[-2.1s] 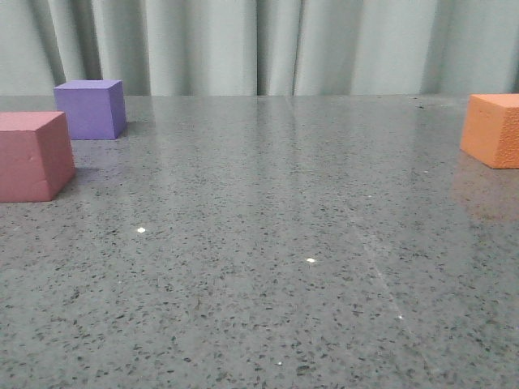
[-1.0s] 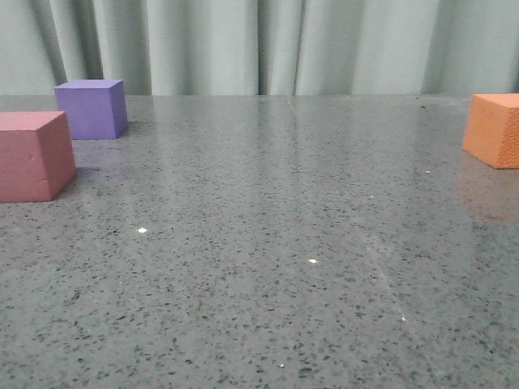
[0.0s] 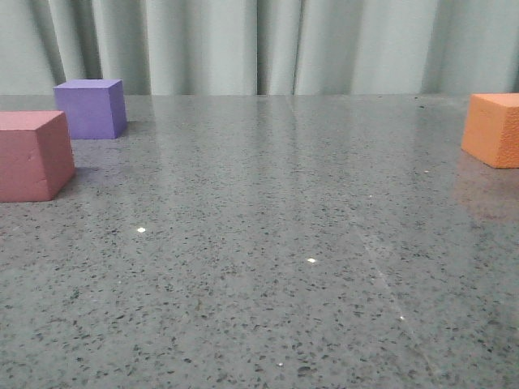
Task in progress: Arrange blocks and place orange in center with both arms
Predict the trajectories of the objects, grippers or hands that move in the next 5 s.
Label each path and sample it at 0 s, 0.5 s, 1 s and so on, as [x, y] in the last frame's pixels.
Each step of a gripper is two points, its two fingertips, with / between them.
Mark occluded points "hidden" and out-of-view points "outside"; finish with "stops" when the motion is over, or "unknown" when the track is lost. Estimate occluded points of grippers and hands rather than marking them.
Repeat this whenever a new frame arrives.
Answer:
orange block: [508, 130] [508, 130] [508, 130] [503, 130] [444, 95] [330, 62] [255, 105] [243, 125] [236, 128] stops
robot's right gripper: outside outside [482, 75]/outside [473, 127]/outside [442, 102]/[488, 106] [295, 48]/[342, 57] [229, 99]/[277, 103] [223, 118]/[269, 120] [212, 118]/[266, 119] [236, 2]/[295, 4] outside

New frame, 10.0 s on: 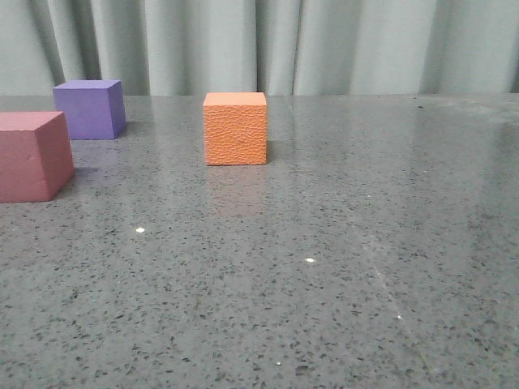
orange block: [236, 128] [236, 128] [236, 128] [236, 128] [236, 128] [236, 128] [236, 128] [236, 128] [236, 128] [236, 128] [220, 106]
robot's left gripper: outside outside outside outside outside outside [199, 29]/[268, 21] [202, 70]/[267, 68] [208, 98]/[271, 96] [217, 104]/[265, 102] [222, 94]/[259, 93]

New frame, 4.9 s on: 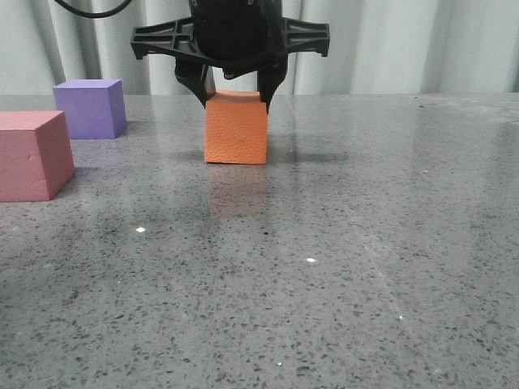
orange block: [236, 127] [154, 20] [101, 27] [46, 48] [58, 53] [58, 68] [59, 84] [71, 118] [71, 120] [62, 122] [65, 125]
robot's left gripper: [223, 102]/[260, 101] outside outside [29, 19]/[71, 19] [42, 25]/[82, 24] [35, 48]/[74, 47] [44, 57]/[81, 55] [57, 92]/[93, 89] [58, 95]/[93, 92] [47, 97]/[84, 95] [50, 105]/[90, 102]

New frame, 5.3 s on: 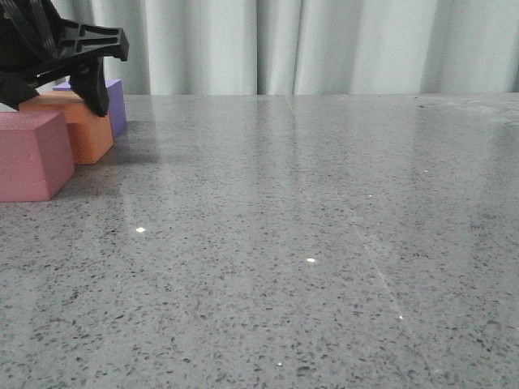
robot's left gripper: [51, 108]/[100, 103] [50, 108]/[104, 103] [44, 73]/[100, 70] outside outside outside outside outside outside outside outside

